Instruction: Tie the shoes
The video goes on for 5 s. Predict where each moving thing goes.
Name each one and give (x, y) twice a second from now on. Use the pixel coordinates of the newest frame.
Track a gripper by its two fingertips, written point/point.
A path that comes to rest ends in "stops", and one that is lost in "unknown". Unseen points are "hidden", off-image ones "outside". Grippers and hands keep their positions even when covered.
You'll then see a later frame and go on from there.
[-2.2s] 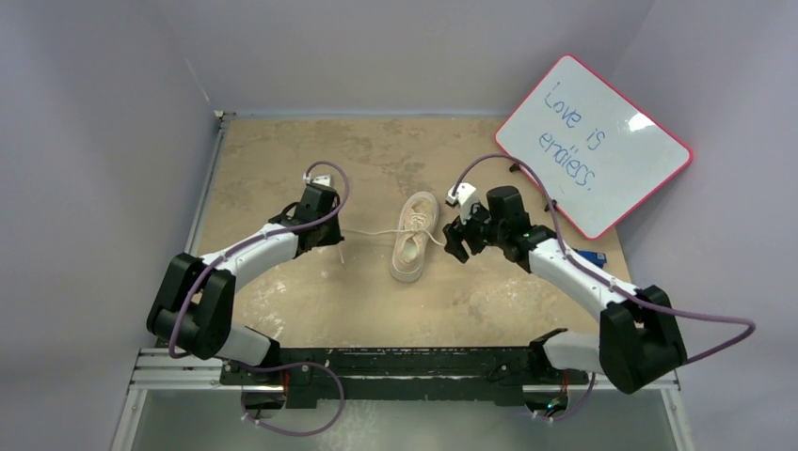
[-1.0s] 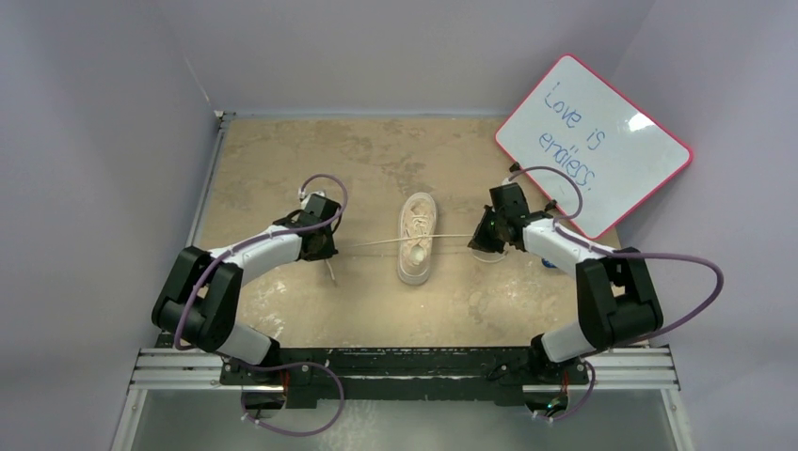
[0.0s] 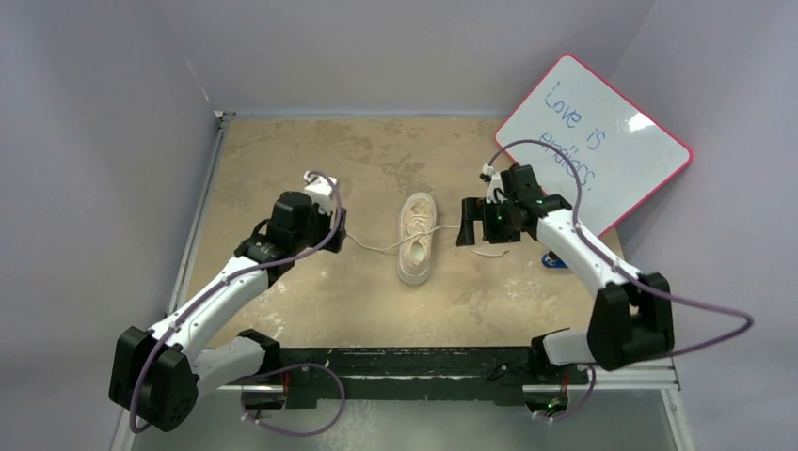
white shoelace: (418, 237) (419, 236) (423, 235) (424, 235) (428, 233) (428, 233) (429, 232) (429, 232) (427, 228) (423, 217) (406, 216)
robot's left gripper: (321, 225)/(345, 233) (360, 233)/(372, 249) (381, 238)/(389, 251) (386, 242)/(387, 244) (391, 225)/(392, 226) (397, 225)/(399, 226) (407, 220)/(409, 221) (412, 219)/(413, 220) (416, 220)/(417, 221) (418, 219)/(418, 220) (411, 227)/(412, 228)
robot's right gripper: (459, 242)/(490, 240) (467, 231)/(498, 223) (469, 231)/(499, 221) (468, 239)/(496, 234) (476, 252)/(504, 260) (484, 235)/(506, 255) (486, 236)/(499, 258) (491, 250)/(497, 262) (490, 224)/(490, 224) (455, 158)/(455, 158) (375, 184)/(375, 184)

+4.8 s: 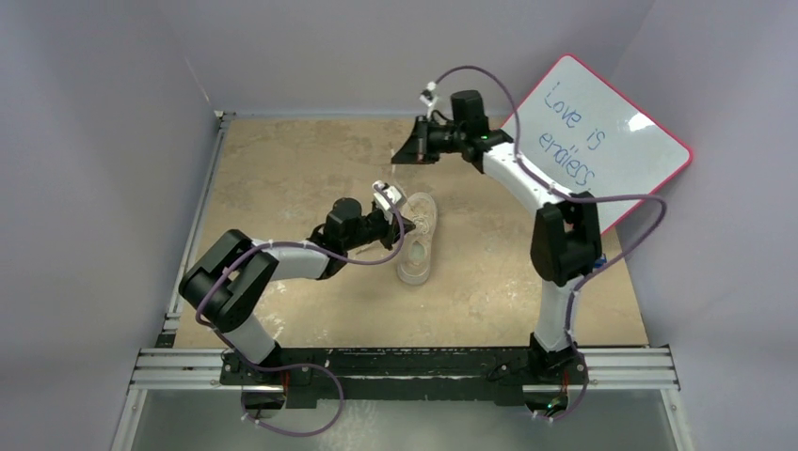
white shoelace: (408, 214) (404, 221) (404, 224) (404, 226) stops
robot's left gripper: (415, 224)/(416, 225) (412, 223)/(413, 224) (412, 231)/(413, 233) (414, 239)/(414, 241) (417, 236)/(417, 238) (420, 240)/(420, 242) (417, 224)/(418, 226) (422, 228)/(422, 229) stops
robot's right gripper: (394, 160)/(394, 160) (373, 204)/(373, 204) (369, 223)/(369, 223) (370, 232)/(371, 232) (372, 235)/(374, 235) (375, 236)/(381, 235) (432, 193)/(446, 195) (412, 262)/(419, 240) (382, 280)/(378, 260) (378, 263)/(375, 248) (378, 251)/(374, 235)

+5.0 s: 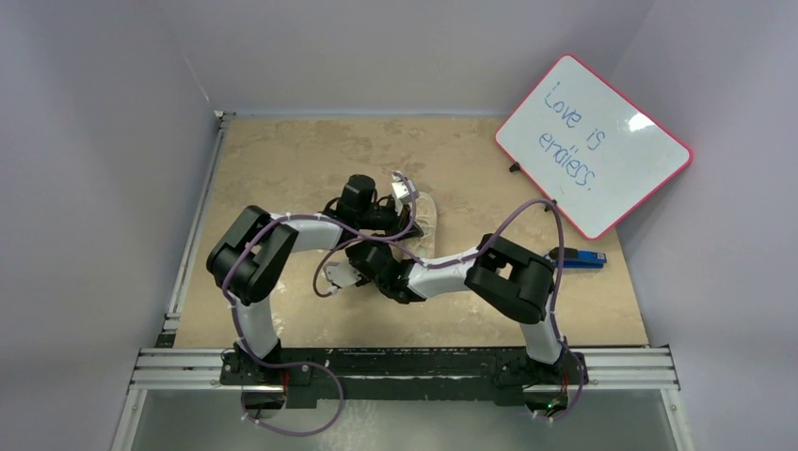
white shoelace: (405, 232) (405, 232) (405, 235) (408, 240) (416, 238) stops
robot's left gripper: (423, 233)/(424, 234) (422, 228)/(423, 230) (418, 221)/(419, 222) (419, 220)/(420, 221) (412, 218)/(413, 219) (407, 214)/(408, 215) (406, 215)/(407, 216) (408, 213)/(409, 214) (408, 213)/(409, 214) (405, 214)/(406, 214) (398, 230)/(399, 231)
robot's right gripper: (378, 250)/(374, 234) (380, 246)/(380, 246) (373, 264)/(373, 264) (387, 282)/(387, 282) (445, 243)/(445, 243) (461, 256)/(461, 256) (450, 245)/(460, 239) (436, 251)/(441, 248) (432, 250)/(434, 248) (433, 246)/(433, 246) (429, 233)/(429, 233)

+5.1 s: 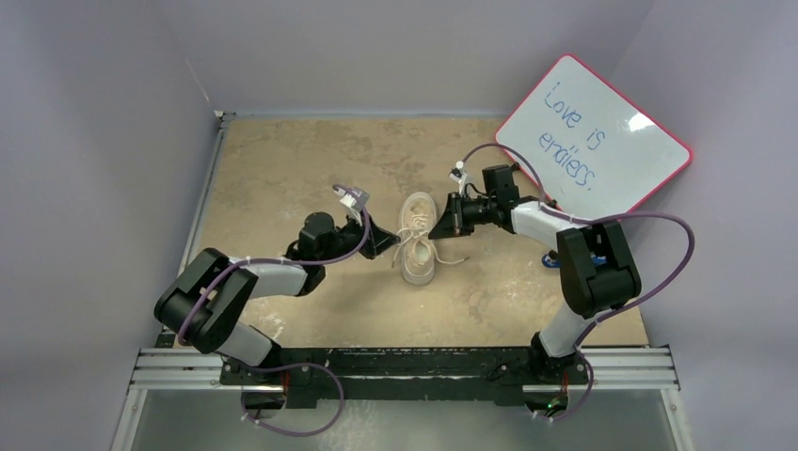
robot's left gripper: (399, 237)/(400, 238) (394, 255)/(397, 258) (392, 213)/(408, 224) (410, 224)/(423, 230) (414, 231)/(422, 234) (415, 236)/(417, 237) (413, 234)/(414, 235) stops
robot's right gripper: (429, 236)/(429, 236) (430, 236)/(430, 236) (431, 239)/(431, 239) (428, 231)/(428, 231) (426, 233)/(426, 233) (425, 235)/(425, 235) (426, 211)/(429, 208) (416, 221)/(416, 220) (415, 223)/(415, 222) (415, 229)/(415, 227) (415, 230)/(415, 230)

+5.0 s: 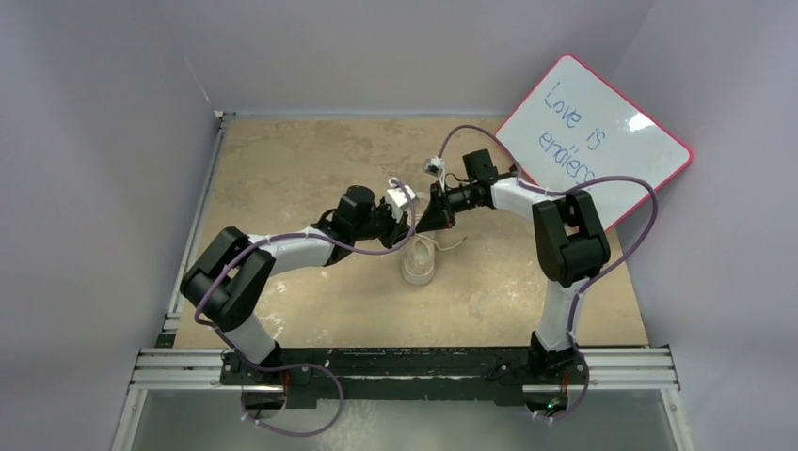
white shoelace: (425, 232) (425, 230) (426, 229) (425, 217) (426, 216) (425, 220) (420, 232) stops
robot's left gripper: (413, 230)/(414, 231) (415, 225)/(416, 226) (416, 221)/(417, 222) (416, 207)/(417, 208) (417, 210)/(418, 210) (415, 212)/(416, 213) (412, 216)/(414, 217) stops
robot's right gripper: (415, 230)/(415, 230) (416, 225)/(416, 225) (415, 221)/(415, 221) (412, 205)/(412, 205) (412, 218)/(414, 219) (439, 218)/(444, 219) (406, 253)/(409, 254) (428, 209)/(432, 208) (420, 225)/(421, 224) stops

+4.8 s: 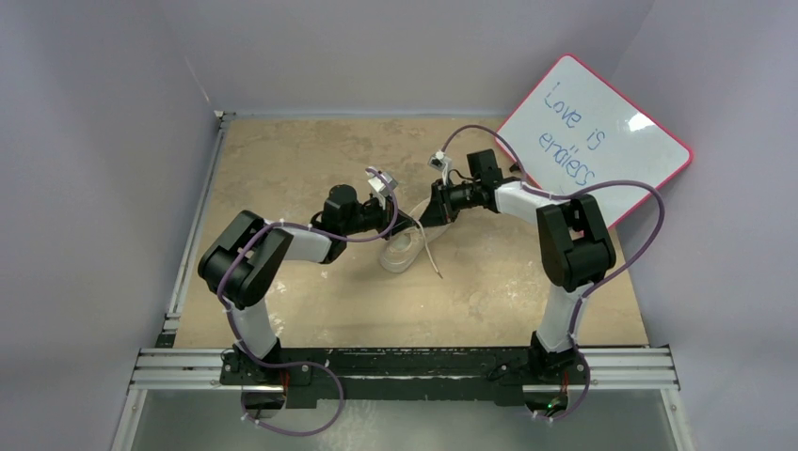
robot's right gripper: (416, 225)/(418, 223) (418, 225)/(418, 225) (416, 223)/(416, 223) (414, 224)/(414, 224) (409, 225)/(410, 225) (418, 227)/(423, 226) (436, 214)/(442, 210) (431, 224)/(432, 217) (422, 230)/(422, 225) stops

